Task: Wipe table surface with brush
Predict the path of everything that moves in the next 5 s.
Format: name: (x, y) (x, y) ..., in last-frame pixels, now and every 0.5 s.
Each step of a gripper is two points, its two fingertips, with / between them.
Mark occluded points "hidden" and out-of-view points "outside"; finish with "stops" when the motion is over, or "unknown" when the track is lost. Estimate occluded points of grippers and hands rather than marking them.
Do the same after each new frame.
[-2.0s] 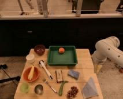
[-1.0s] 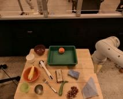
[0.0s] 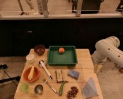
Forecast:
robot's right gripper: (95, 72)/(92, 58) (95, 72)/(92, 58) (95, 72)/(92, 58) (92, 74)/(89, 59) (81, 76)/(81, 62) (76, 78)/(76, 63) (76, 78)/(76, 63) (66, 77)/(70, 63) (57, 76)/(63, 64) (57, 76)/(63, 64) (54, 77)/(61, 65)

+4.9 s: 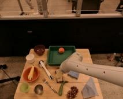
white dish brush: (46, 69) (46, 69) (46, 69) (46, 69) (46, 69) (46, 69) (46, 70) (45, 71) (45, 72) (47, 71) (50, 68)
robot's right gripper: (56, 76)/(62, 64) (50, 78)/(57, 66) (49, 78)/(55, 67) (49, 78)/(53, 70) (48, 78)/(52, 70) (46, 77)/(50, 70) (44, 77)/(48, 70) (46, 76)/(48, 72) (47, 75)/(48, 74) (49, 74)/(49, 73) (52, 71)/(53, 70)

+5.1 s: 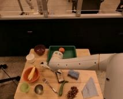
white dish brush: (51, 68) (50, 70) (50, 72) (52, 72) (49, 71) (48, 71) (52, 75) (55, 73) (52, 71) (51, 72) (54, 74)
robot's right gripper: (53, 71)/(53, 70) (53, 72)/(53, 71) (54, 75)/(54, 74) (57, 74)/(57, 73) (56, 70)/(56, 69) (50, 73)/(51, 72) (56, 78)/(56, 77) (59, 74)/(59, 73) (56, 72)/(56, 72) (54, 76)/(54, 75) (59, 77)/(59, 77)

